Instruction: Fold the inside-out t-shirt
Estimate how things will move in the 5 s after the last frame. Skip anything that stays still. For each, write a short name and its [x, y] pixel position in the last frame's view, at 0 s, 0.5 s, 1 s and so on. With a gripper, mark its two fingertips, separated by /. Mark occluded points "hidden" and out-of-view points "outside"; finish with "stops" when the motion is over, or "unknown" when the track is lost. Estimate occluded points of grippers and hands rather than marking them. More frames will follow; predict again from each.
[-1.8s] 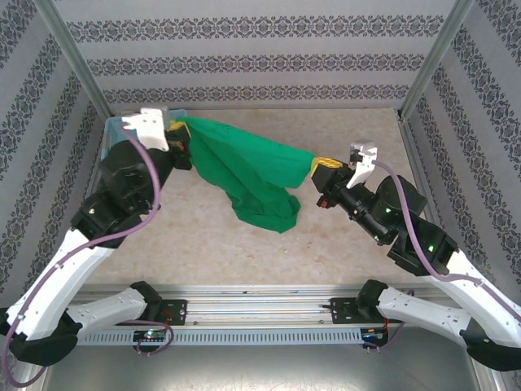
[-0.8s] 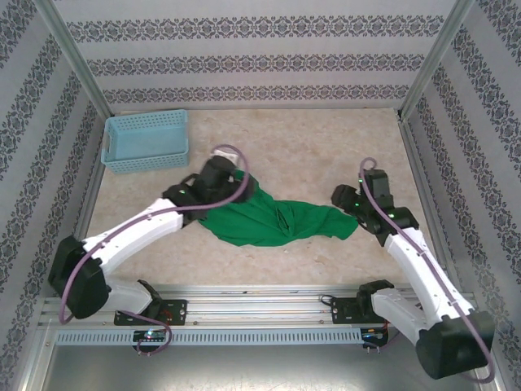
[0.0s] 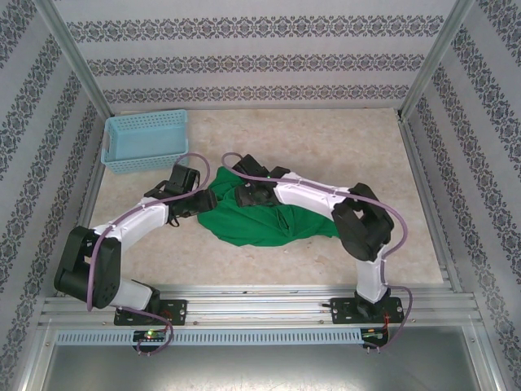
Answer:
green t-shirt: [262, 213] [253, 210] [244, 207] [243, 210] [243, 212] [244, 211] [246, 211] stops
robot's left gripper: [198, 205]/[212, 201] [204, 179]/[205, 179] [226, 193]/[226, 193] [228, 217]/[246, 219] [239, 224]/[252, 226] [239, 219]/[239, 219] [233, 199]/[246, 202] [253, 208]/[269, 215] [261, 207]/[261, 207] [225, 194]/[225, 194] [218, 212]/[218, 212]
robot's right gripper: [242, 198]/[256, 195] [254, 174]/[255, 174] [297, 194]/[297, 194] [302, 224]/[313, 226] [280, 225]/[301, 224] [292, 204]/[293, 204] [294, 189]/[294, 189] [288, 180]/[288, 181] [294, 181]/[295, 182] [288, 183]/[288, 183] [286, 197]/[304, 201]

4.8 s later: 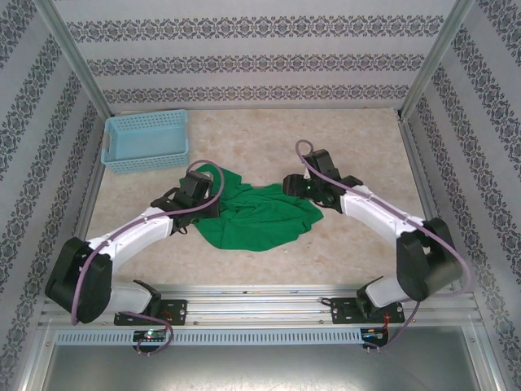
green t-shirt: [249, 211] [252, 212] [254, 213] [255, 213] [256, 213] [256, 213] [274, 214] [266, 213] stops
robot's left gripper: [215, 204]/[216, 204] [220, 210]/[220, 210] [225, 207]/[225, 207] [222, 210]/[235, 212] [232, 206]/[249, 214] [241, 208]/[243, 208] [234, 204]/[234, 204] [223, 194]/[233, 194] [239, 205]/[253, 206] [248, 213]/[258, 212] [254, 213]/[254, 213]
robot's right gripper: [287, 186]/[303, 188] [280, 211]/[290, 213] [307, 209]/[307, 209] [300, 211]/[301, 211] [297, 206]/[298, 206] [302, 207]/[303, 208] [323, 204]/[324, 204] [306, 210]/[306, 210] stops

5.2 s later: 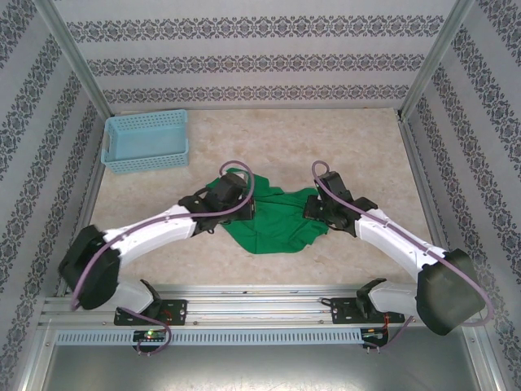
green t-shirt: [267, 213] [271, 214] [274, 214] [272, 215] [270, 215] [264, 212] [257, 209] stops
robot's left gripper: [252, 206]/[252, 206] [238, 201]/[238, 201] [225, 214]/[225, 214] [224, 215]/[224, 215] [223, 211]/[223, 211] [201, 169]/[201, 169] [166, 190]/[166, 190] [159, 217]/[176, 213] [207, 214]/[230, 218] [215, 214]/[224, 217] [215, 209]/[215, 209]
robot's right gripper: [309, 208]/[310, 208] [306, 208]/[309, 209] [315, 211]/[327, 215] [302, 223]/[311, 227] [307, 231]/[307, 231] [326, 177]/[326, 178] [282, 187]/[295, 188] [312, 223]/[330, 224] [322, 225]/[341, 230] [312, 226]/[330, 231] [321, 220]/[321, 220]

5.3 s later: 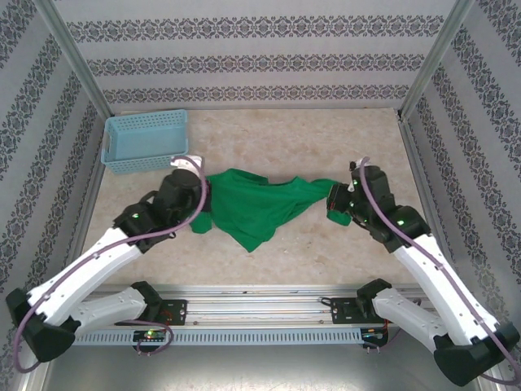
green t-shirt: [259, 204] [261, 192] [263, 222] [257, 221] [255, 220] [261, 188] [265, 195] [259, 193] [249, 190] [239, 186] [235, 150]
robot's left gripper: [204, 181]/[204, 181] [200, 156]/[200, 156] [203, 195]/[203, 196] [195, 193]/[195, 193] [194, 190]/[194, 190] [171, 154]/[171, 154] [150, 144]/[150, 144] [191, 101]/[192, 101] [222, 139]/[222, 139] [194, 78]/[194, 78] [186, 20]/[187, 20]
robot's right gripper: [334, 191]/[335, 191] [334, 184]/[335, 184] [307, 221]/[324, 221] [287, 232]/[303, 224] [296, 214]/[296, 213] [332, 173]/[333, 172] [370, 161]/[371, 160] [347, 117]/[348, 117] [325, 147]/[326, 147] [284, 141]/[285, 141] [264, 148]/[264, 148]

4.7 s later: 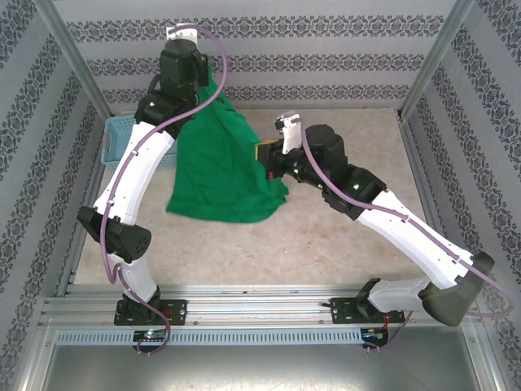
green t-shirt: [224, 162] [242, 142] [277, 186] [267, 156] [200, 139] [194, 139] [241, 180] [271, 205] [274, 204] [278, 204] [280, 204]
robot's left gripper: [183, 54]/[184, 54] [232, 36]/[232, 36] [316, 136]/[316, 136] [266, 70]/[266, 70] [152, 26]/[152, 26] outside [286, 104]/[286, 104] [315, 130]/[327, 138] [271, 95]/[300, 107] [190, 174]/[216, 175] [191, 193]/[209, 190]
robot's right gripper: [258, 146]/[258, 146] [287, 154]/[288, 154] [314, 198]/[314, 198] [290, 182]/[291, 182] [206, 163]/[207, 162] [212, 153]/[212, 153] [298, 197]/[299, 197] [343, 220]/[343, 220] [340, 200]/[356, 213] [306, 146]/[322, 153] [295, 136]/[309, 140]

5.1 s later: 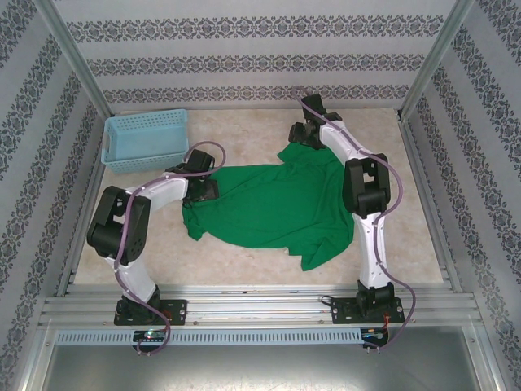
robot's left gripper: [194, 195]/[211, 193] [200, 198]/[206, 196] [200, 193]/[208, 192] [195, 195]/[205, 193] [198, 196]/[206, 194] [201, 196]/[205, 196] [203, 183]/[203, 183] [197, 130]/[197, 130] [194, 134]/[210, 130] [177, 211]/[193, 208] [185, 233]/[197, 229]
robot's right gripper: [296, 138]/[310, 141] [296, 140]/[310, 143] [311, 143]/[322, 147] [319, 145]/[329, 149] [324, 146]/[334, 150] [325, 146]/[334, 150] [326, 147]/[333, 150] [334, 145]/[340, 148] [342, 141]/[350, 145] [312, 190]/[324, 195] [313, 211]/[325, 217]

